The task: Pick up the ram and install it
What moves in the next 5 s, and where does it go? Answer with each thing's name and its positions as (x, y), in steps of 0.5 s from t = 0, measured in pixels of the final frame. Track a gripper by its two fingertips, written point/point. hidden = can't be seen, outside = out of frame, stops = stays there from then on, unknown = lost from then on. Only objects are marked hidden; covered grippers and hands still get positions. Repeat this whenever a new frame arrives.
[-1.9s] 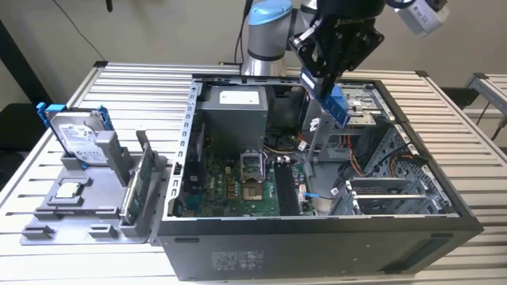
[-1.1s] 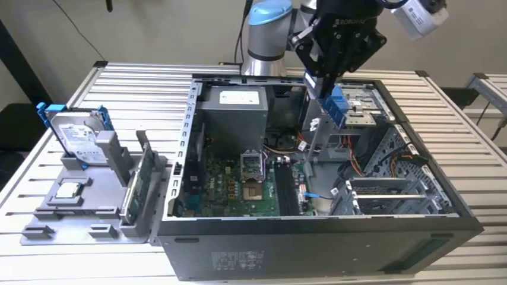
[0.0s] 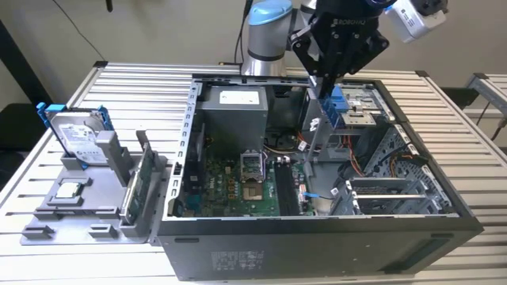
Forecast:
blue RAM stick: (324, 97) (324, 97) (324, 97) (323, 97) (323, 98) (323, 99) (322, 101) (322, 102) (321, 104) (321, 107) (320, 109)
gripper: (323, 94)/(321, 94) (324, 94)/(321, 94) (324, 95)/(321, 95) (324, 95)/(321, 95) (324, 95)/(321, 95) (324, 96)/(321, 95) (324, 97)/(321, 97) (324, 99)/(321, 99) (323, 101)/(320, 101) (323, 103)/(320, 103) (322, 105)/(320, 105)

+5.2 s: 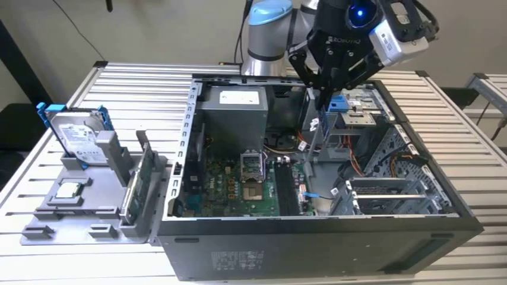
blue RAM stick: (320, 110) (319, 113) (319, 115) (318, 118) (318, 121) (318, 123) (317, 125) (317, 127) (317, 129) stops
gripper: (322, 106)/(320, 106) (322, 109)/(319, 109) (321, 112)/(318, 112) (320, 115)/(318, 115) (320, 118)/(317, 118) (319, 121)/(317, 121) (319, 123)/(316, 123) (319, 125)/(316, 125) (318, 126)/(316, 126) stops

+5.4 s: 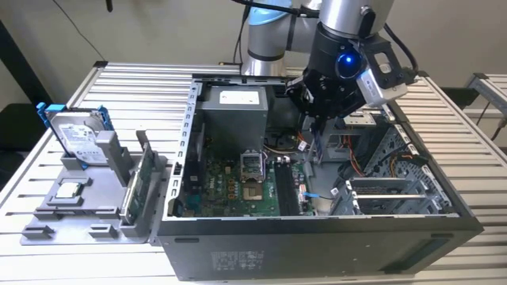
blue RAM stick: (316, 133) (315, 136) (315, 140) (314, 142) (313, 145) (312, 148) (311, 151) (310, 154) (309, 157) (308, 160) (306, 162)
gripper: (318, 130)/(315, 130) (317, 133)/(315, 133) (316, 136)/(314, 136) (316, 140)/(314, 140) (314, 144)/(311, 143) (312, 146)/(310, 146) (311, 148)/(309, 148) (310, 152)/(308, 152) (309, 155)/(307, 155) (308, 158)/(306, 158) (308, 161)/(306, 161)

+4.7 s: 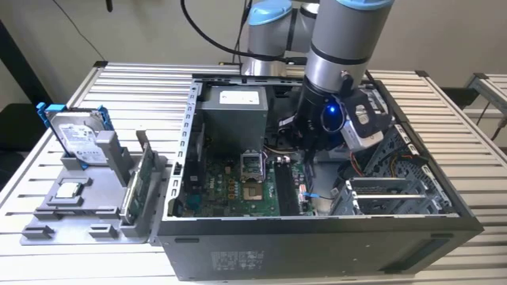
blue RAM stick: (307, 161) (306, 163) (304, 166) (302, 169) (301, 171) (300, 173) (299, 175) (299, 176) stops
gripper: (308, 159)/(306, 159) (309, 161)/(306, 161) (307, 163)/(305, 163) (303, 166)/(301, 166) (301, 169)/(299, 169) (300, 171)/(298, 171) (299, 173)/(297, 173) (298, 175)/(296, 175) stops

